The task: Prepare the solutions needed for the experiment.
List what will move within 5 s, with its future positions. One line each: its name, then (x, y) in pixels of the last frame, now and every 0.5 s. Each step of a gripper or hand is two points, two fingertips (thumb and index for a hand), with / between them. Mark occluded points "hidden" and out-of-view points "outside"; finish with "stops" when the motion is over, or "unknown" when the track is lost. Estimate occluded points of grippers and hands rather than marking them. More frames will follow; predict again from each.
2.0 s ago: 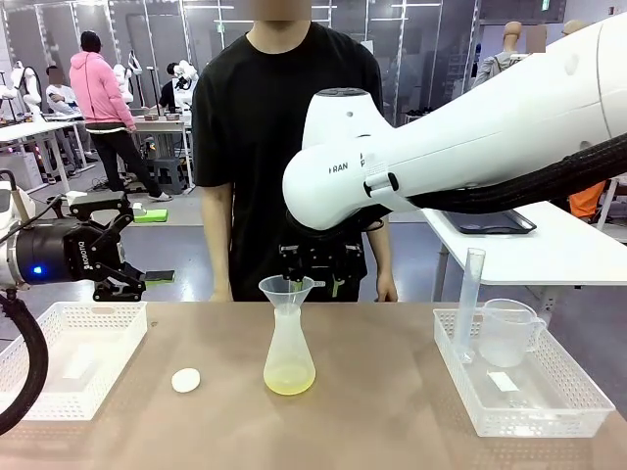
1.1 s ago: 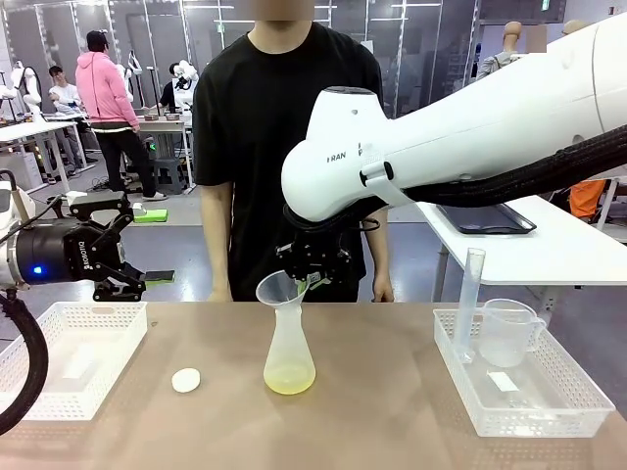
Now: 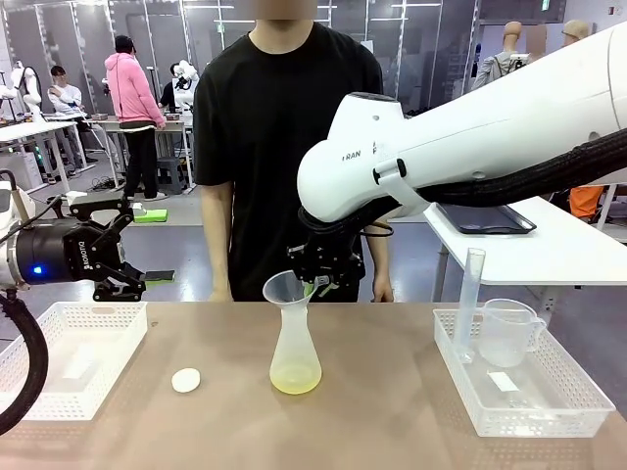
clear plastic funnel: (289, 294) (292, 293) (294, 293) (295, 294) (290, 296) (285, 297) (281, 298) (281, 297) (281, 293) (279, 272) (278, 251)
robot's right gripper: (322, 296)/(305, 294) (330, 295)/(309, 292) (336, 301)/(313, 297) (320, 309)/(297, 302) (317, 316)/(298, 310) (304, 313)/(301, 312) (303, 309)/(300, 307) (306, 308)/(303, 307) (304, 305)/(301, 303) (299, 294)/(296, 293) (300, 261)/(297, 260)

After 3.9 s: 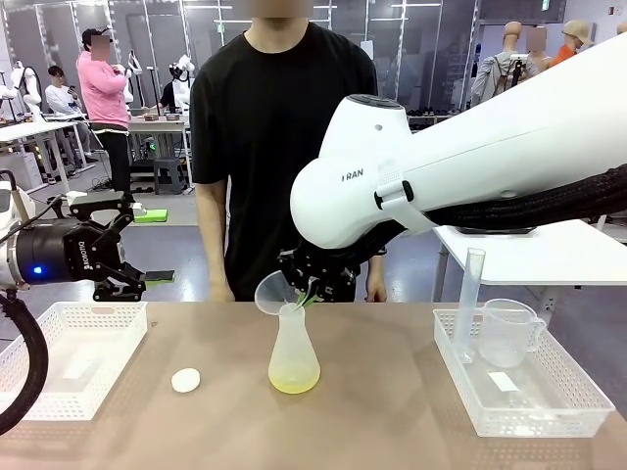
clear plastic funnel: (281, 297) (280, 276) (278, 255) (294, 245) (334, 249) (367, 256) (429, 281) (509, 323) (536, 352) (528, 364) (519, 377)
conical flask with yellow liquid: (294, 351) (294, 351) (294, 351) (294, 351) (294, 351) (294, 351) (294, 351) (294, 351) (293, 348) (290, 343) (288, 338)
hand on the left: (236, 306)/(227, 316) (235, 306)/(227, 316) (235, 306)/(227, 316) (236, 305)/(228, 314) (240, 302)/(232, 313) (243, 300)/(235, 311) (244, 300)/(235, 311) (268, 297)/(252, 313) (292, 293)/(270, 315) (291, 290)/(274, 314) (290, 287)/(279, 312)
robot's right gripper: (305, 305)/(302, 304) (299, 297)/(296, 296) (301, 268)/(297, 267) (319, 246)/(316, 245) (389, 259)/(385, 257) (379, 257)/(376, 256) (459, 289)/(455, 287) (559, 335)/(555, 333) (561, 355)/(557, 353) (538, 354)/(535, 352) (537, 357)/(521, 347)

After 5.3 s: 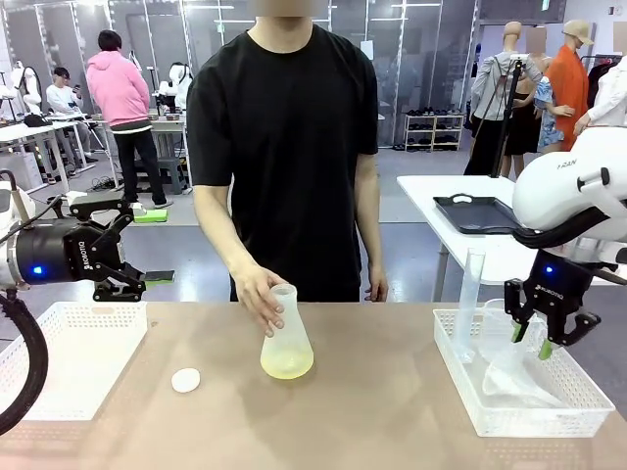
conical flask with yellow liquid: (286, 335) (285, 341) (283, 348) (283, 348) (280, 314) (289, 311) (281, 310) (278, 310) (275, 311) (274, 332) (265, 351)
white screw cap: (186, 380) (186, 380) (187, 379) (191, 374) (271, 266) (278, 272) (274, 271) (274, 270) (270, 271) (268, 291) (262, 311)
hand on the left: (290, 285)/(281, 310) (291, 293)/(283, 318) (254, 325)/(236, 352) (204, 363)/(190, 381) (268, 257)/(264, 262) (288, 267)/(279, 278) (285, 253)/(264, 285) (284, 248)/(263, 281) (279, 259)/(263, 271) (277, 283)/(261, 298) (275, 300)/(246, 319)
hand on the right: (368, 299)/(378, 303) (368, 299)/(378, 302) (341, 282)/(344, 292) (285, 302)/(281, 333) (285, 277)/(277, 302) (287, 271)/(278, 294) (285, 269)/(274, 293) (285, 267)/(275, 293) (280, 268)/(271, 293) (282, 283)/(301, 297) (330, 279)/(339, 288)
robot's right gripper: (545, 358)/(515, 339) (548, 356)/(511, 333) (549, 356)/(512, 333) (549, 356)/(511, 333) (537, 322)/(498, 298) (498, 297)/(461, 263) (472, 285)/(445, 245) (441, 284)/(423, 243) (427, 285)/(414, 243) stops

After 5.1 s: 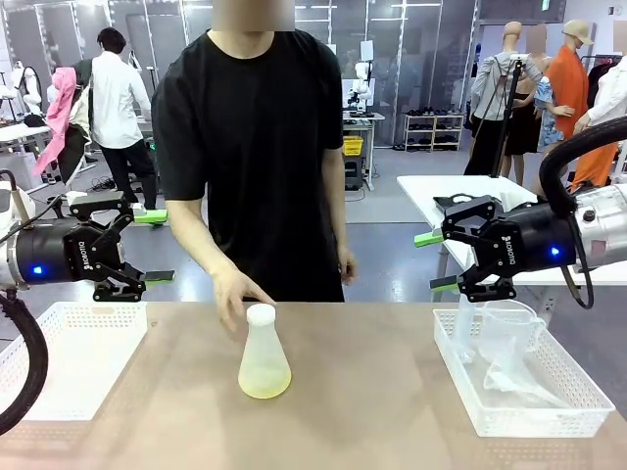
white perforated basket: (517, 372) (517, 372) (517, 372) (517, 372) (512, 351) (497, 297) (483, 244) (485, 212) stops
clear graduated cylinder: (468, 305) (468, 305) (468, 305) (468, 305) (465, 288) (456, 244) (448, 201) (456, 178) (463, 184) stops
clear measuring cup: (507, 333) (507, 333) (507, 333) (507, 333) (502, 314) (488, 266) (474, 217) (477, 192) (483, 195) stops
hand on the left: (274, 304)/(243, 322) (306, 291)/(287, 306) (338, 279)/(331, 289) (396, 282)/(401, 296) (457, 291)/(467, 311) (464, 271)/(470, 286) (471, 251)/(474, 262) (471, 200)/(478, 210) (476, 200)/(480, 213) (470, 201)/(476, 213) (467, 201)/(473, 213)
hand on the right: (342, 277)/(347, 285) (348, 273)/(353, 280) (354, 268)/(359, 275) (381, 266)/(391, 274) (423, 255)/(436, 266) (440, 227)/(445, 239) (457, 200)/(454, 211) (458, 170)/(460, 181) (464, 176)/(464, 186) stops
robot's left gripper: (166, 219)/(173, 273) (166, 219)/(174, 273) (160, 249)/(168, 284) (160, 248)/(168, 273) (159, 251)/(167, 275) (160, 309)/(179, 296) (173, 313)/(191, 290) (172, 317)/(192, 293) (186, 337)/(207, 311) (208, 341)/(225, 316) (227, 344)/(243, 321)

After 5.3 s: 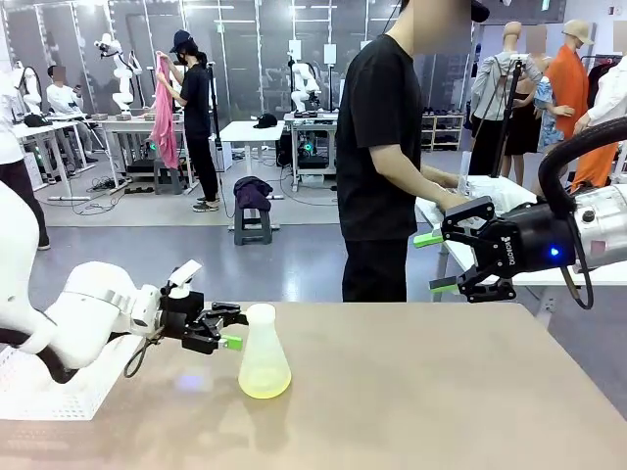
conical flask with yellow liquid: (264, 354) (264, 354) (264, 354) (264, 354) (264, 354) (264, 354) (264, 353) (260, 352) (240, 330) (199, 299) (134, 275)
white screw cap: (261, 314) (261, 314) (261, 314) (261, 314) (261, 314) (261, 314) (262, 312) (258, 311) (238, 287) (196, 254) (125, 227)
hand on the left: (467, 201)/(473, 213) (470, 202)/(476, 214) (473, 204)/(479, 217) (478, 216)/(484, 224) (467, 237)/(470, 247) (467, 242)/(474, 250) stops
hand on the right: (462, 178)/(462, 187) (458, 181)/(457, 190) (458, 182)/(455, 192) (440, 187)/(439, 194) outside outside outside outside outside outside outside
robot's left gripper: (241, 346)/(255, 322) (255, 342)/(267, 319) (262, 345)/(276, 322) (258, 337)/(272, 312) (264, 344)/(277, 318) (271, 343)/(282, 321) (280, 336)/(285, 326) (283, 330)/(285, 327) (273, 306)/(275, 303) (227, 275)/(230, 269) (154, 248)/(158, 242)

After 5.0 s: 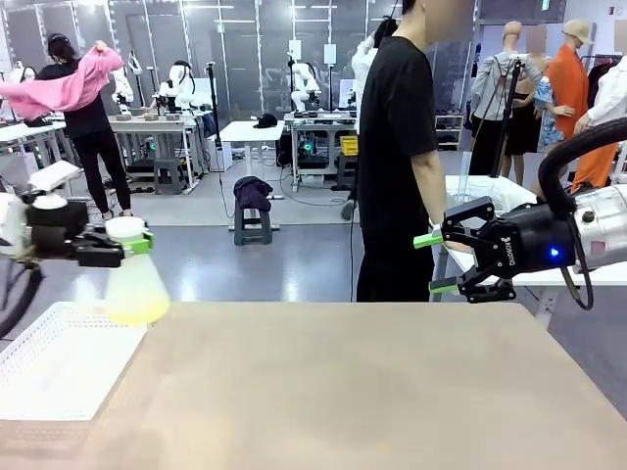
conical flask with yellow liquid: (134, 275) (68, 284) (49, 308) (58, 327) (66, 337) (72, 343) stops
white screw cap: (125, 227) (53, 237) (33, 265) (43, 286) (53, 299) (61, 305) stops
robot's left gripper: (154, 248)/(158, 242) (88, 252)/(91, 246) (66, 280)/(68, 273) (79, 299)/(80, 293) (86, 310)/(88, 304) (90, 318)/(94, 306) (85, 324)/(93, 300) (77, 323)/(87, 298) (55, 308)/(68, 283) (47, 284)/(63, 256) (48, 285)/(65, 256)

